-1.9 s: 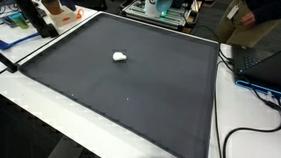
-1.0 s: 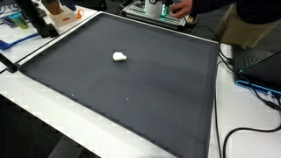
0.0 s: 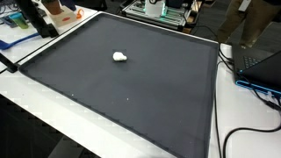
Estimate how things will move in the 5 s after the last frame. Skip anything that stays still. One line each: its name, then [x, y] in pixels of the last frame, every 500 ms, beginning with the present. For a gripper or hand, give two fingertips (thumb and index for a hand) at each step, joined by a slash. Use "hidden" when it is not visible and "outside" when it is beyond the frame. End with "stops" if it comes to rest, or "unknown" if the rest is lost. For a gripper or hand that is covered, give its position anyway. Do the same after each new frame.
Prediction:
gripper: outside outside outside [114, 15]/[133, 12] [120, 25]/[139, 23] [114, 28]/[132, 28] [117, 30]/[135, 29] [117, 30]/[135, 29] [117, 33]/[136, 32] [116, 38]/[134, 37] [112, 39]/[131, 38]

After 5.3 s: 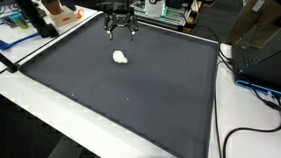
gripper: [113, 40]/[132, 41] [113, 41]/[132, 42] [116, 40]/[135, 42] [119, 42]/[137, 44] [120, 42]/[139, 44] [119, 43]/[137, 47] [119, 45]/[136, 49] [119, 45]/[136, 50] [117, 48]/[134, 52] [111, 48]/[128, 53] [110, 39]/[130, 43]

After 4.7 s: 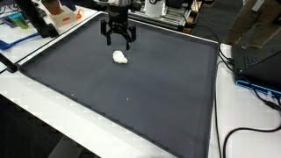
gripper: [111, 45]/[128, 49] [110, 39]/[130, 44] [107, 41]/[127, 46] [103, 39]/[123, 45] [96, 42]/[115, 50] [94, 45]/[112, 54] [94, 45]/[111, 53] [95, 40]/[113, 48] [96, 40]/[114, 49] [96, 43]/[114, 51] [99, 47]/[116, 56]

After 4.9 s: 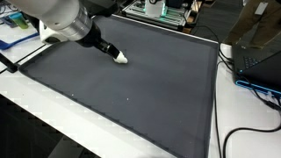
teal scoop with black grip: hidden hidden hidden [268, 18] [268, 20] hidden hidden hidden [260, 16] [256, 9] [239, 5]
human hand: outside outside outside [272, 19]/[269, 24] [273, 20]/[271, 25] outside outside outside [265, 17]/[260, 25] [260, 10]/[254, 20] [243, 6]/[237, 15]
gripper: [98, 47]/[115, 56] [103, 48]/[120, 57] [106, 52]/[122, 61] [99, 41]/[118, 50] [104, 29]/[123, 38] [108, 28]/[126, 37] [111, 20]/[130, 30] [122, 2]/[141, 11] [131, 3]/[149, 9] [132, 2]/[149, 6] outside

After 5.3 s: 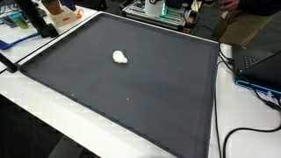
teal scoop with black grip: [223, 1] [200, 1] [179, 1] [164, 1] [165, 1] [164, 1] [164, 1] [166, 1] [168, 1] [165, 3] [153, 5]
human hand: [224, 2]/[220, 8] [200, 2]/[197, 7] [178, 1]/[175, 6] [163, 1]/[160, 5] [163, 1]/[160, 5] [162, 0]/[159, 3] [163, 1]/[160, 5] [166, 3]/[164, 10] [185, 3]/[183, 11] [240, 8]/[240, 12] [266, 16]/[268, 20]

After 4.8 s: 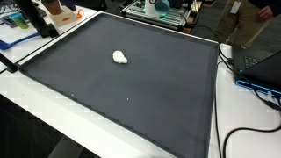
teal scoop with black grip: [162, 4] [139, 8] [122, 21] [120, 29] [120, 38] [121, 43] [120, 46] [120, 48] [122, 37] [159, 9] hidden
human hand: [259, 13]/[260, 17] [276, 21]/[278, 24] [275, 22]/[277, 25] [274, 20]/[277, 24] [273, 20]/[277, 24] [273, 20]/[277, 24] outside outside [276, 28]/[278, 32] outside outside
gripper: outside outside outside/[128, 2] [114, 10]/[124, 13] [113, 25]/[122, 28] [114, 32]/[123, 35] [113, 35]/[122, 38] [111, 38]/[119, 41] [113, 24]/[122, 27] outside outside

